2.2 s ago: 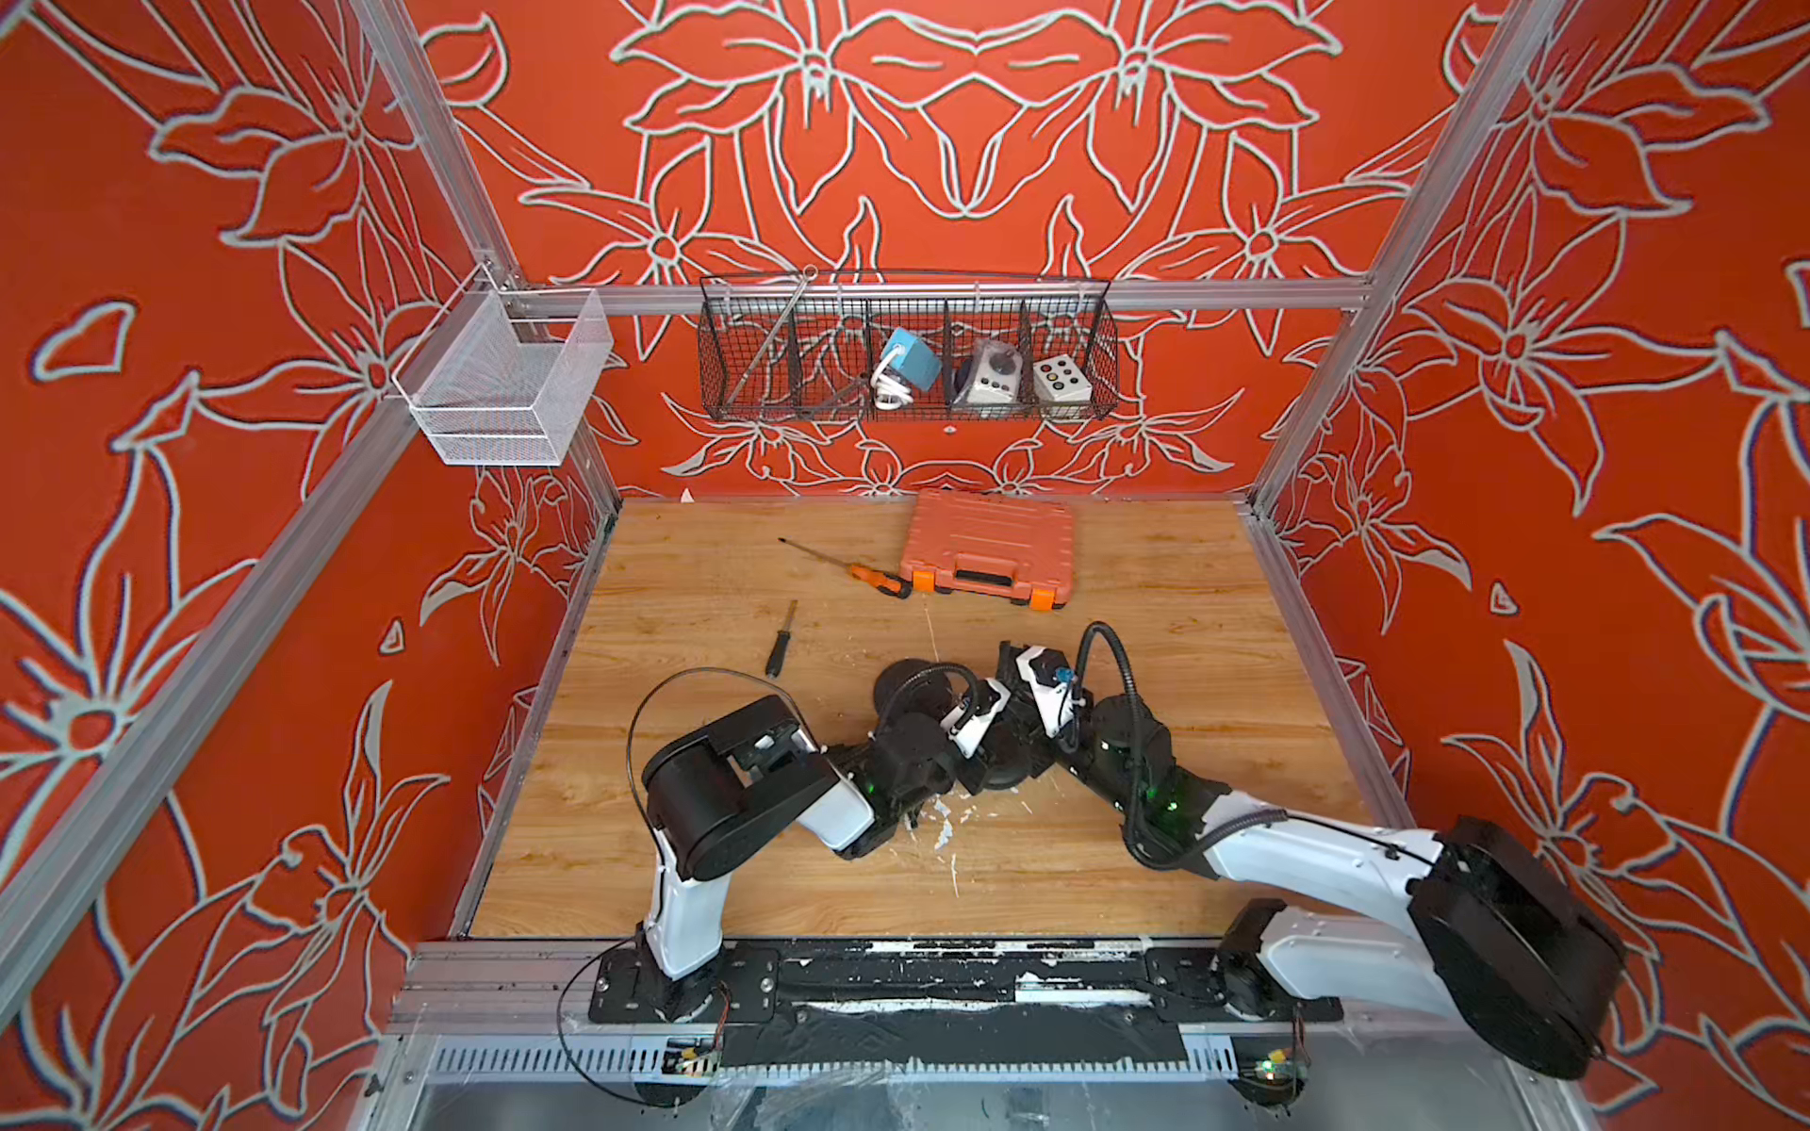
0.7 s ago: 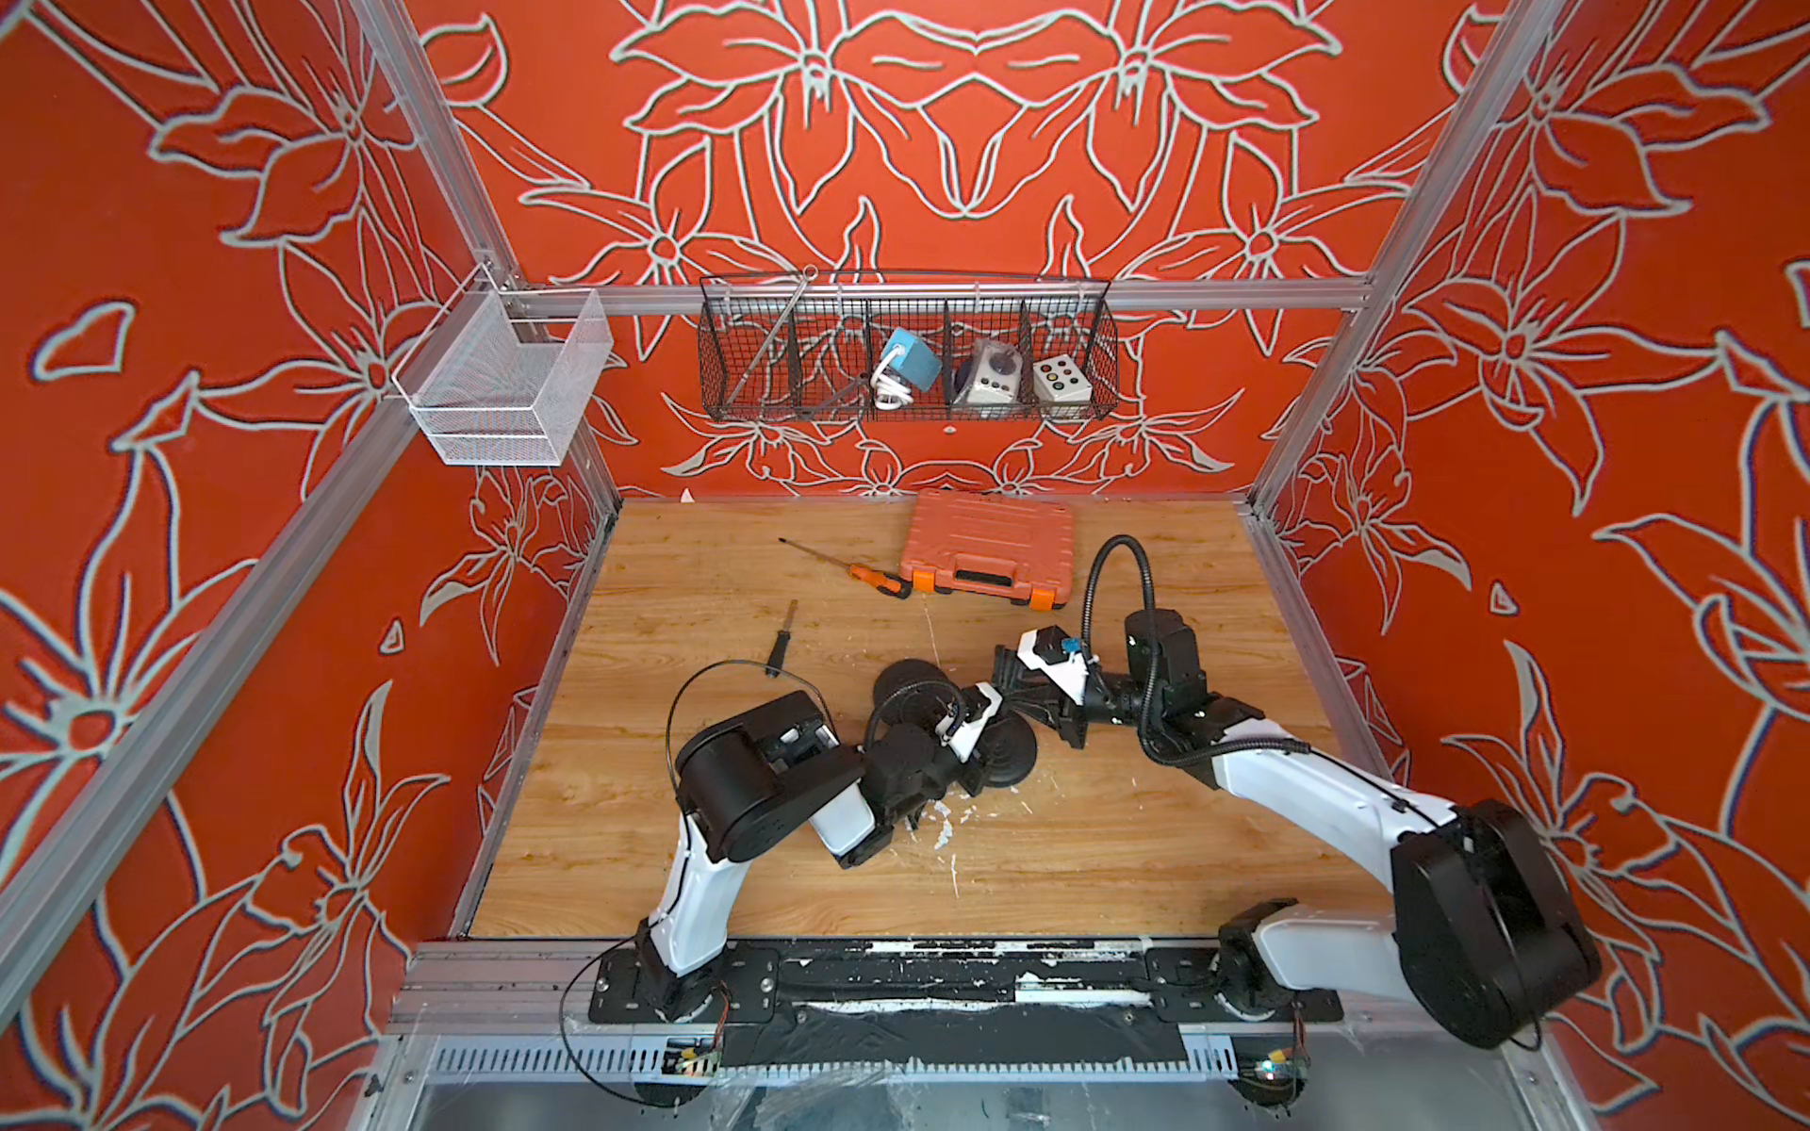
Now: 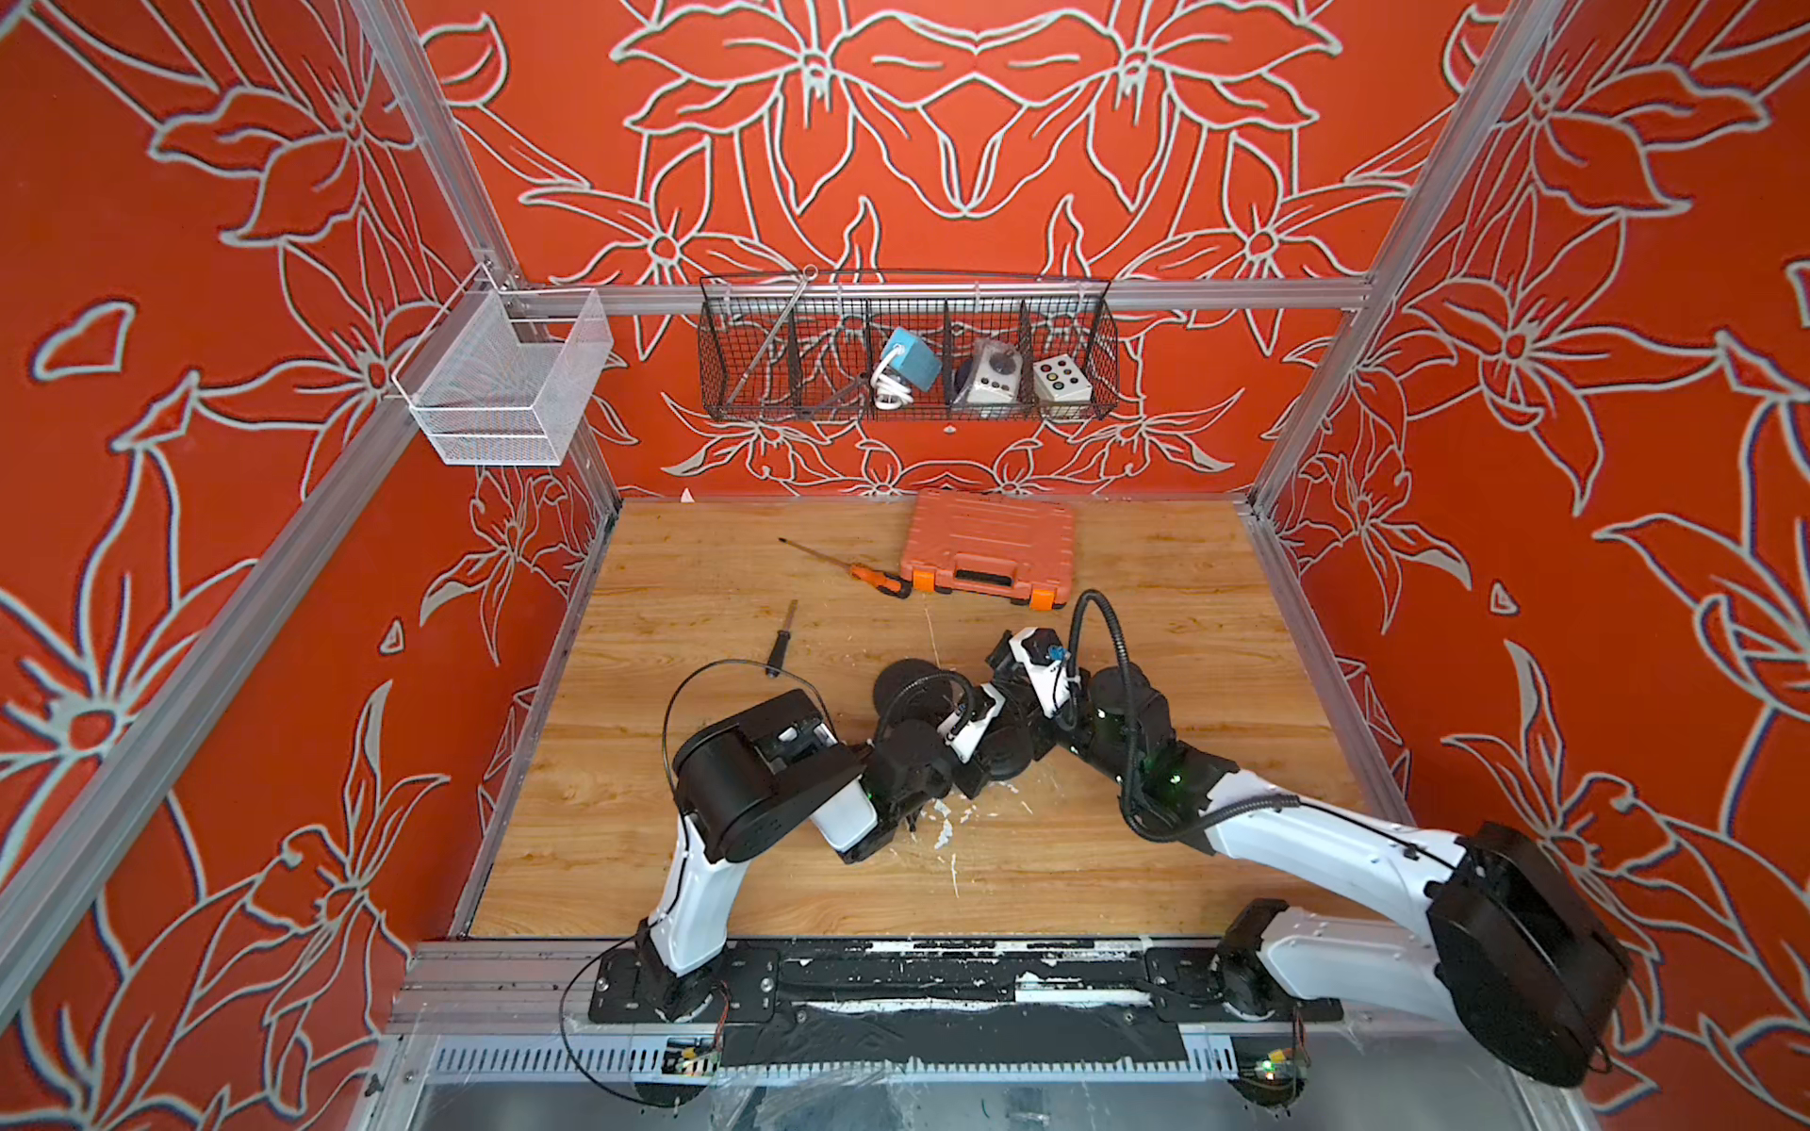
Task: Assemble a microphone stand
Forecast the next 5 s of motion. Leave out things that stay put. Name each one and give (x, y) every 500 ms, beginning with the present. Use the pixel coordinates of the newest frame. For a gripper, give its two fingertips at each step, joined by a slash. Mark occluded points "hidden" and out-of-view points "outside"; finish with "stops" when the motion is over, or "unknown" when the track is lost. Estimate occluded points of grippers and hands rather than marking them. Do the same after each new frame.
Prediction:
robot's right gripper: (992, 687)/(1004, 677) (995, 686)/(1007, 675) (993, 701)/(1008, 669) (989, 688)/(993, 675) (994, 690)/(1003, 678) (985, 692)/(998, 683) (986, 692)/(999, 682) (993, 699)/(1015, 681) (1011, 734)/(1033, 707) (997, 731)/(1014, 706) (991, 726)/(1004, 707)

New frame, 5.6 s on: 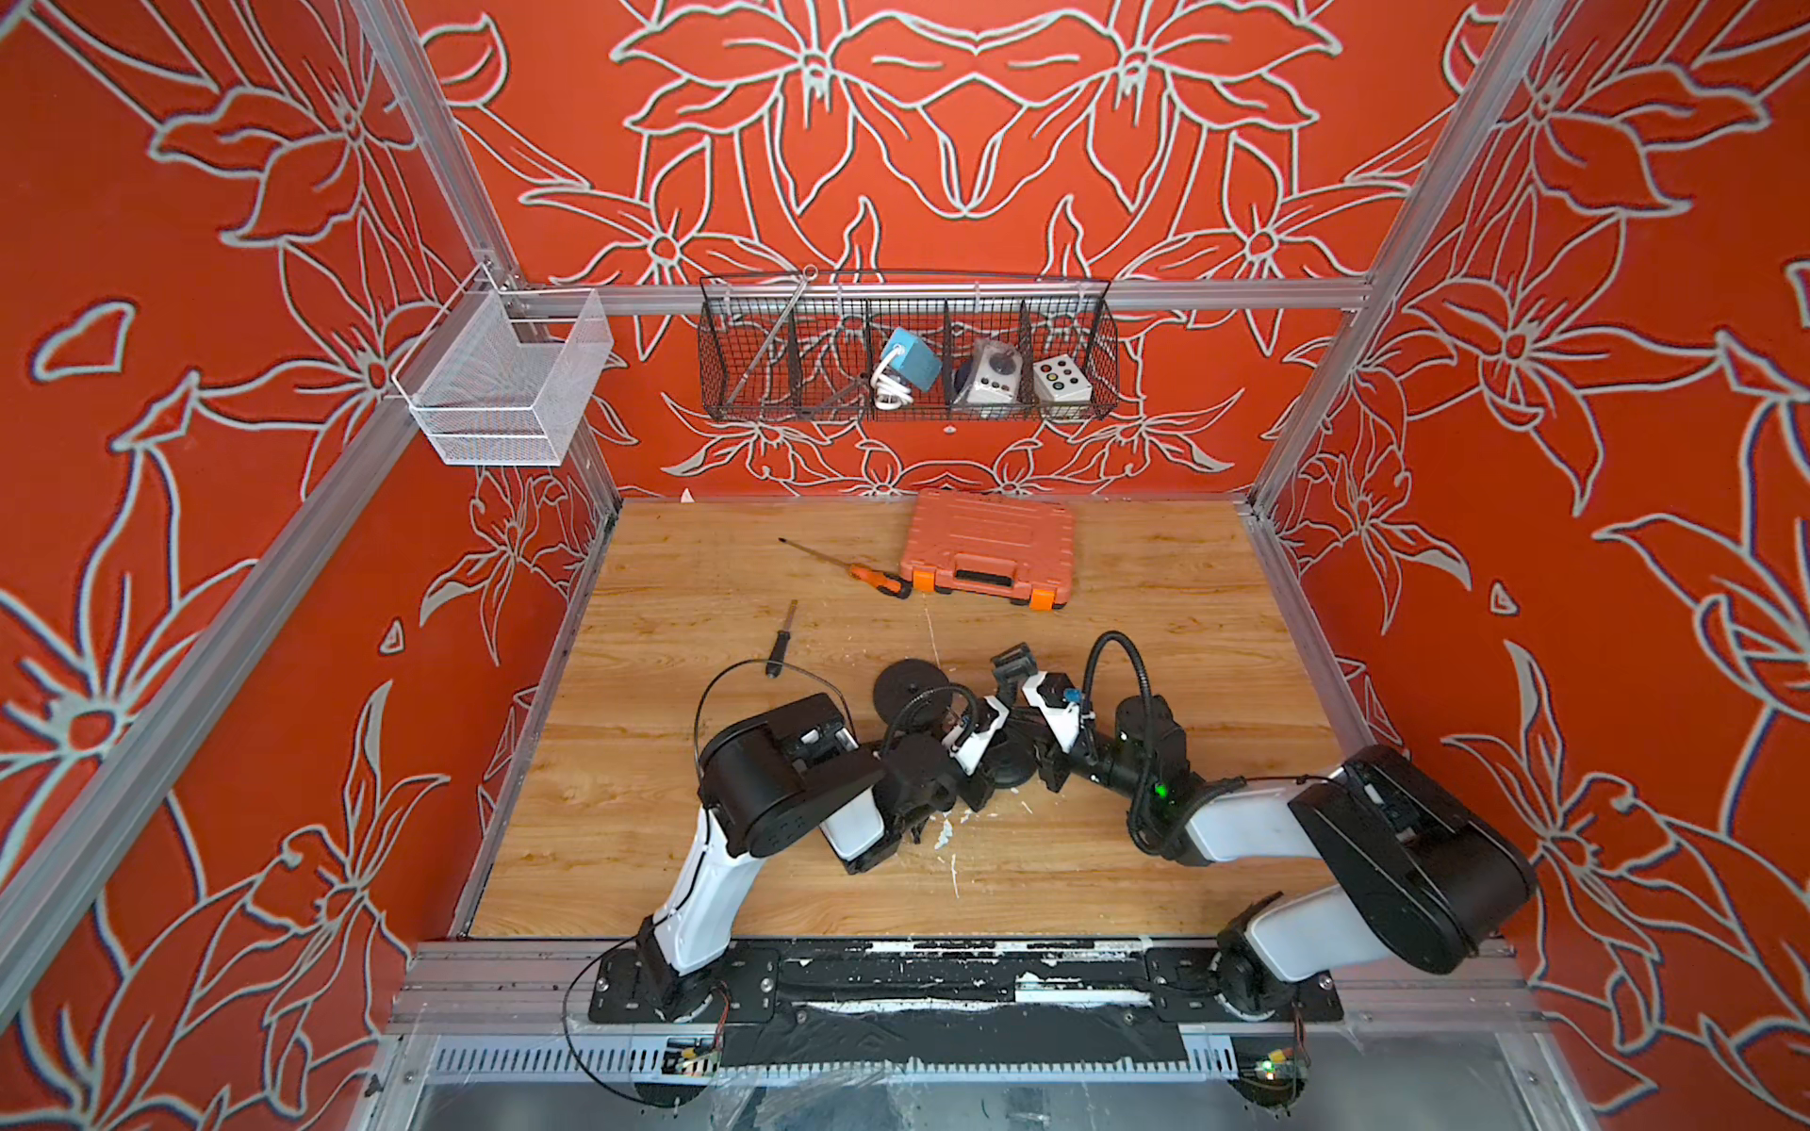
black round stand base: (1004, 749) (1008, 738) (1016, 703) (1017, 689) (988, 666) (960, 658) (952, 654) (942, 637) (922, 624) (924, 617) (941, 623)
black pole with microphone clip: (1010, 690) (1018, 674) (1040, 624) (1048, 592) (1016, 564) (980, 553) (971, 547) (958, 532) (935, 517) (933, 512) (948, 513)
robot's left gripper: (1004, 730)/(1017, 744) (978, 729)/(1002, 749) (907, 690)/(946, 688) (917, 713)/(947, 671) (940, 709)/(957, 665) (942, 686)/(951, 654) (939, 656)/(940, 646) (932, 638)/(932, 628) (912, 622)/(913, 613) (916, 623)/(916, 614) (934, 626)/(934, 616)
robot's right gripper: (999, 722)/(1005, 713) (1005, 710)/(1011, 701) (1026, 664)/(1034, 657) (1028, 641)/(1036, 634) (998, 614)/(1005, 607) (966, 605)/(972, 596) (956, 601)/(962, 592) (943, 584)/(952, 577) (912, 588)/(953, 556) (966, 589)/(981, 563) (950, 617)/(955, 589)

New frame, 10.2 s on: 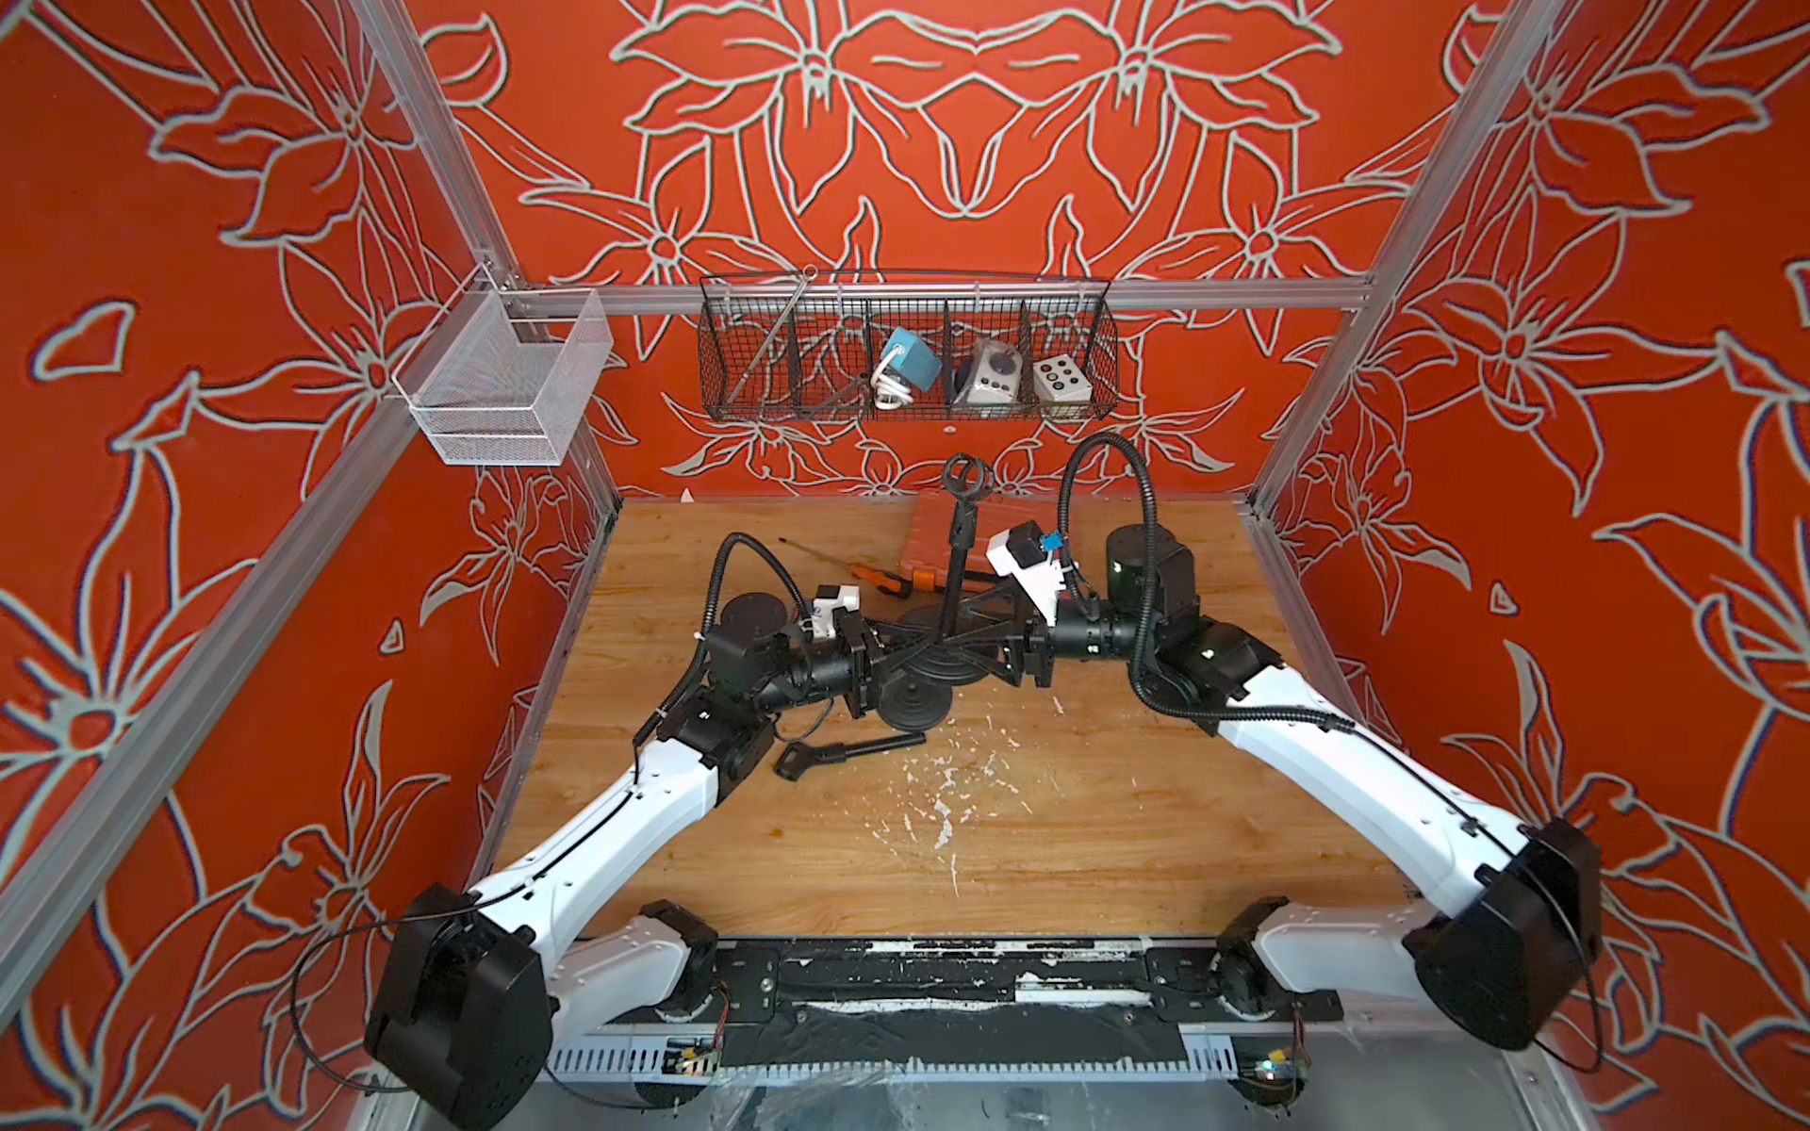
robot's right gripper: (947, 644)/(958, 609) (932, 617)/(937, 610) (925, 608)/(963, 588) (961, 619)/(975, 585) (949, 609)/(954, 586) (948, 602)/(955, 596) (945, 626)/(994, 594) (959, 640)/(976, 600) (949, 618)/(951, 611) (947, 599)/(959, 594) (957, 619)/(989, 578)

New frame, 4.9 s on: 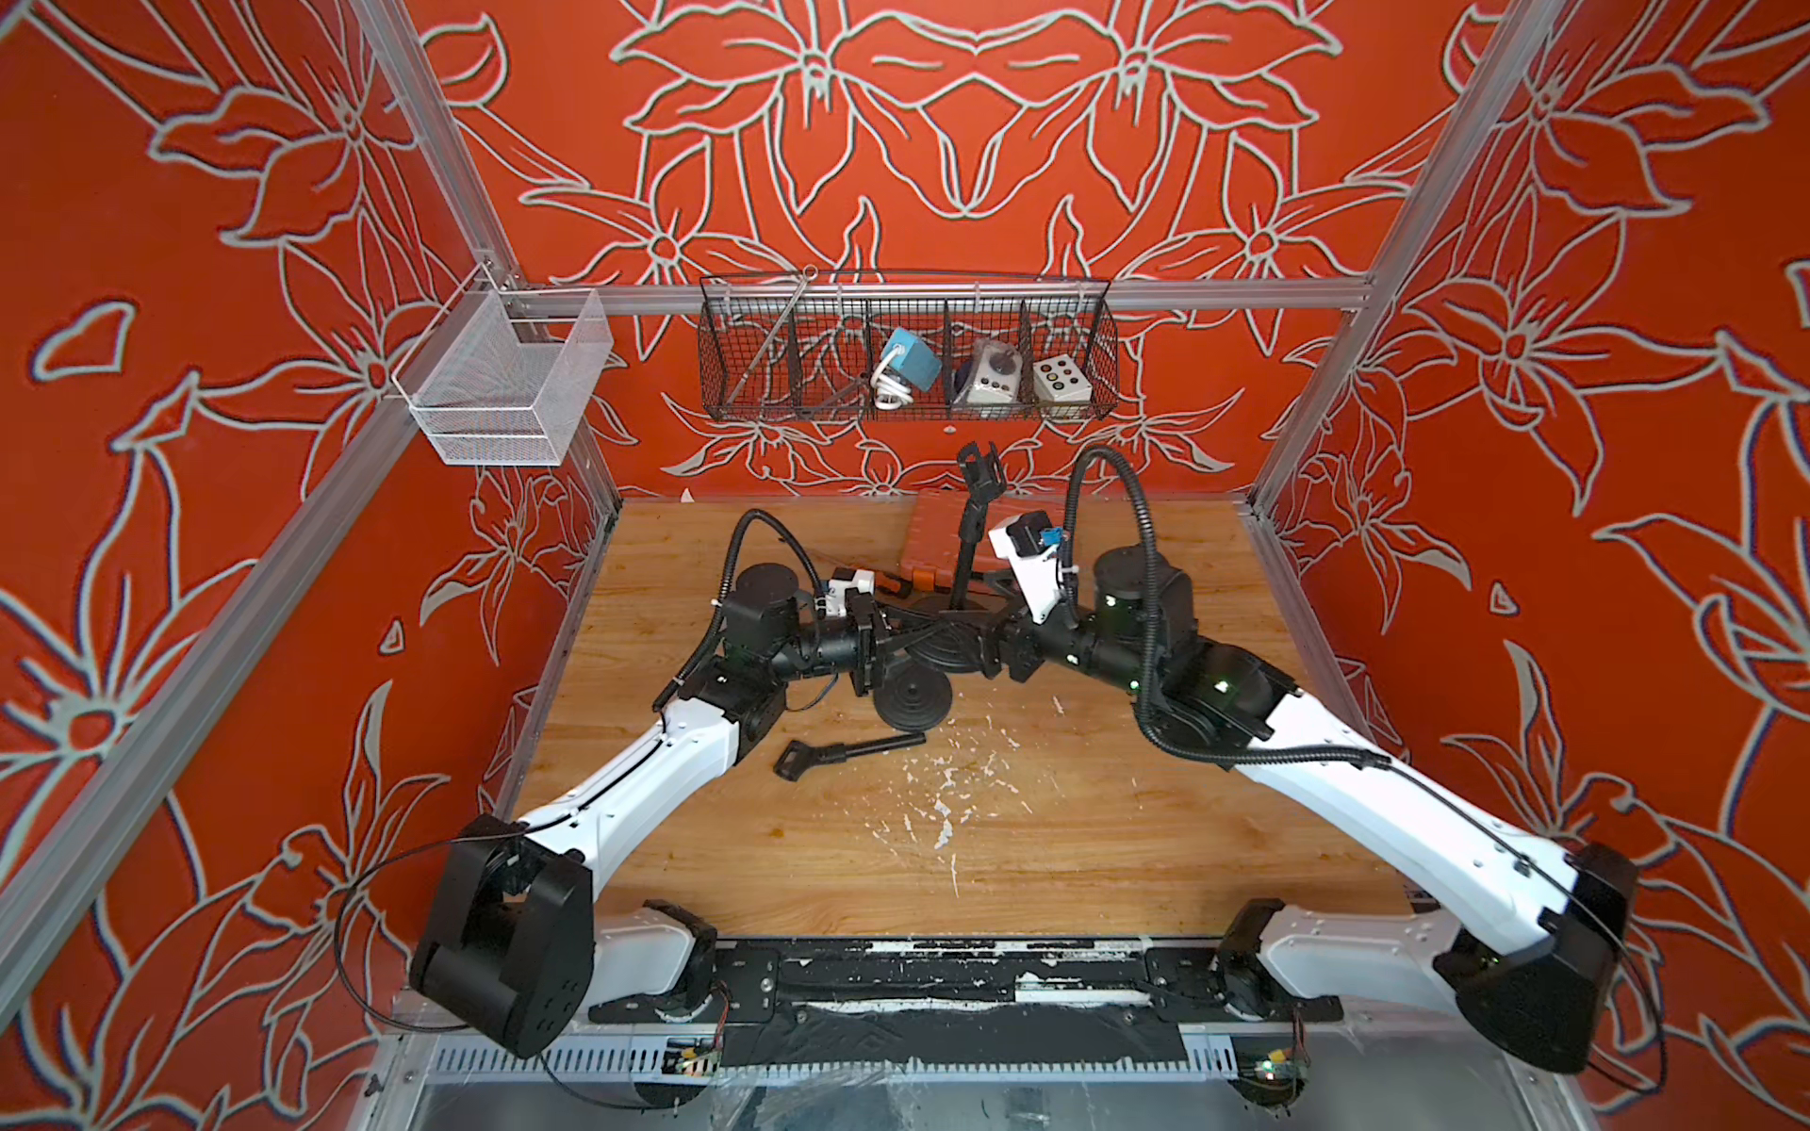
black pole with microphone clip: (973, 526) (975, 533) (978, 543) (978, 548) (978, 546) (978, 550) (983, 551) stops
robot's right gripper: (942, 615)/(985, 578) (960, 643)/(978, 605) (962, 648)/(974, 623) (954, 643)/(960, 630) (949, 627)/(954, 618) (947, 622)/(957, 617) (945, 647)/(991, 611) (979, 649)/(997, 616) (967, 638)/(977, 609) (964, 614)/(970, 606) (960, 609)/(993, 596)

